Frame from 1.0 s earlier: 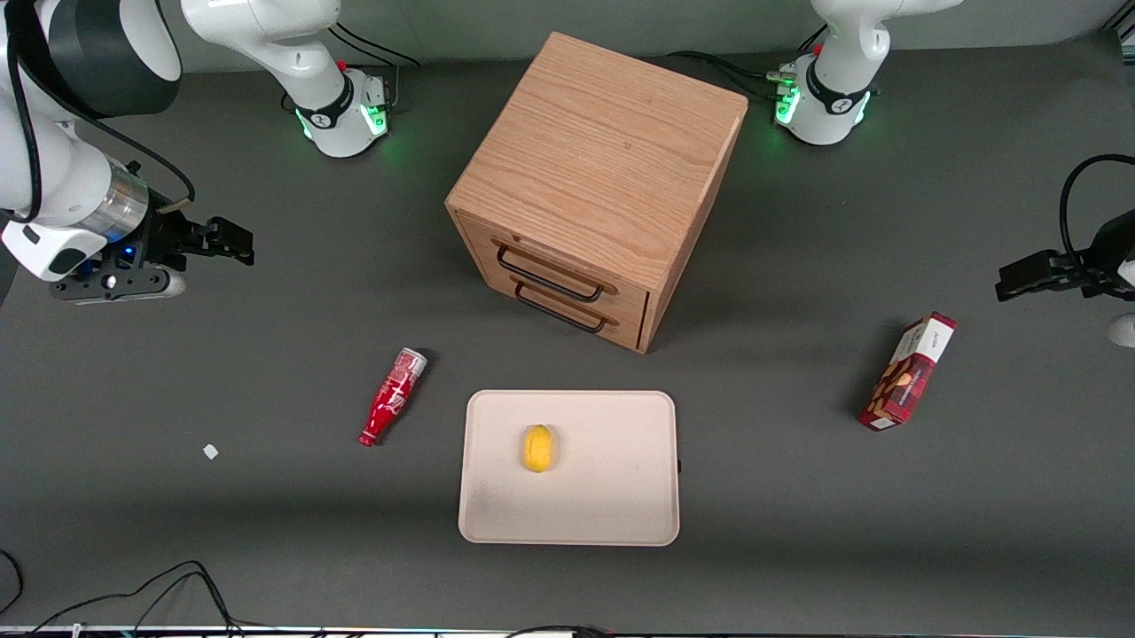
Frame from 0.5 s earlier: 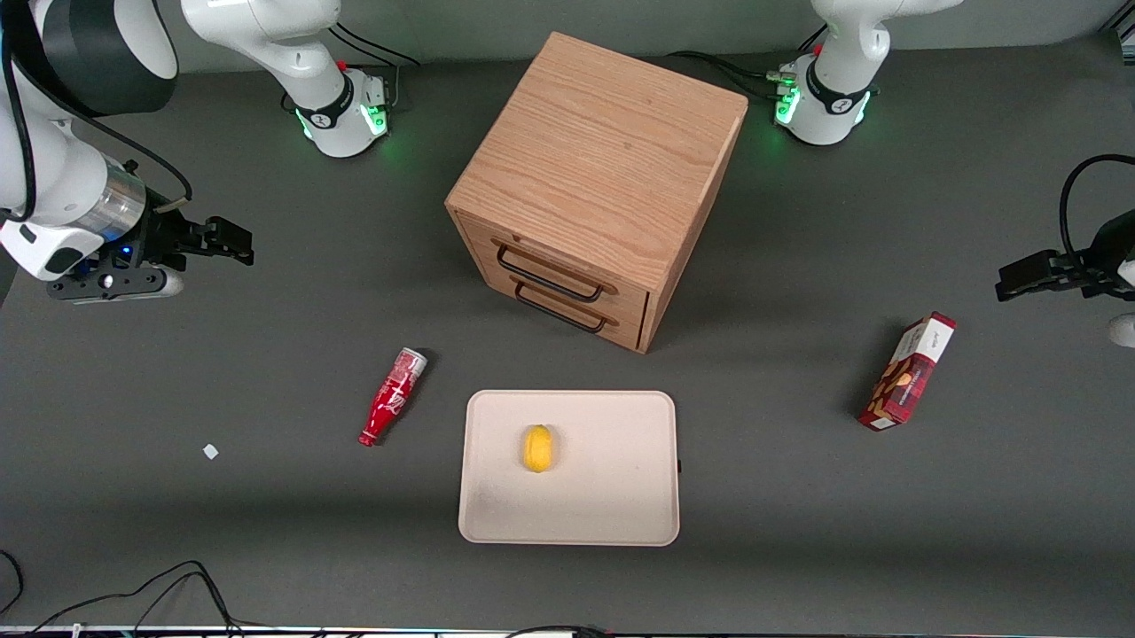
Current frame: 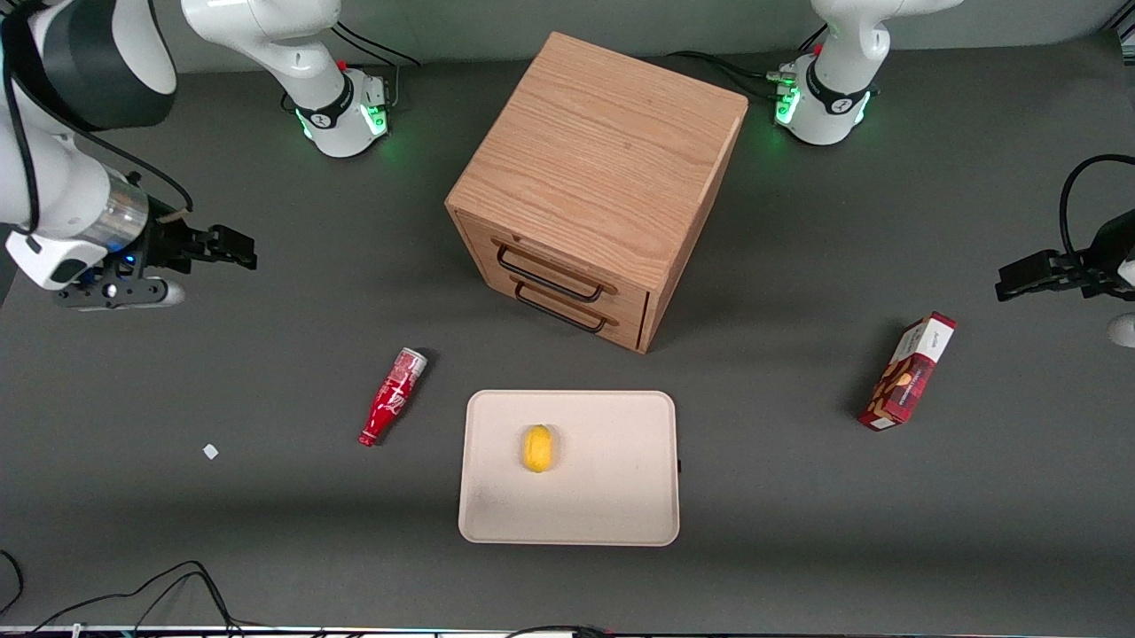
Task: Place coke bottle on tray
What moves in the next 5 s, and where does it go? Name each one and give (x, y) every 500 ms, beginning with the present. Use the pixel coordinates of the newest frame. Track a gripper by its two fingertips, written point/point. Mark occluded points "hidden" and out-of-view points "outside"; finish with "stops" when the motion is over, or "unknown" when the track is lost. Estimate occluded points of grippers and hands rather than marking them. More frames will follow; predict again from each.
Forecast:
red coke bottle: (394, 395) (394, 395) (394, 395) (394, 395) (394, 395) (394, 395) (395, 396) (384, 388) (350, 368) (317, 348) (288, 337)
gripper: (192, 267)/(252, 263) (277, 311)/(331, 318) (344, 350)/(389, 365) (362, 358)/(402, 375) (376, 369)/(413, 388) (385, 379)/(423, 398) (385, 381)/(423, 399) (394, 387)/(416, 397) (387, 387)/(410, 397) (337, 351)/(364, 363) (276, 315)/(306, 327)

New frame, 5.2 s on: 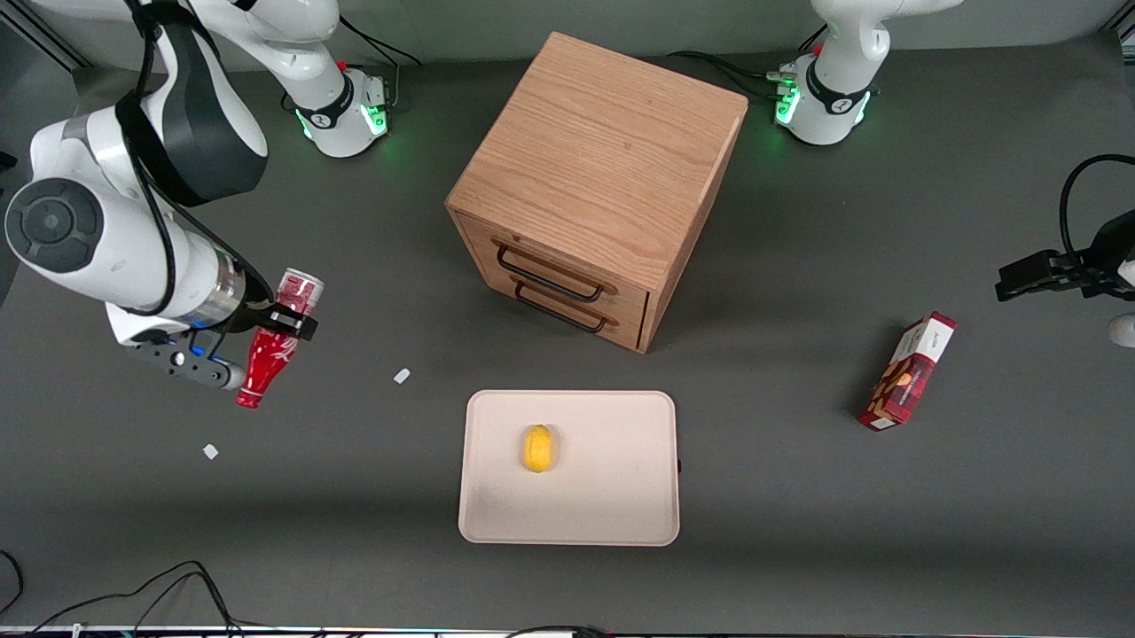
red coke bottle: (278, 337) (360, 384) (443, 433) (467, 459) (473, 469) (476, 472) (483, 474) stops
gripper: (277, 320)/(309, 331) (356, 366)/(388, 376) (436, 419)/(465, 427) (458, 444)/(487, 449) (457, 460)/(486, 459) (463, 462)/(491, 462) (460, 465)/(496, 464) (451, 466)/(500, 466) (452, 466)/(500, 467) (435, 442)/(487, 447) (369, 387)/(425, 393)

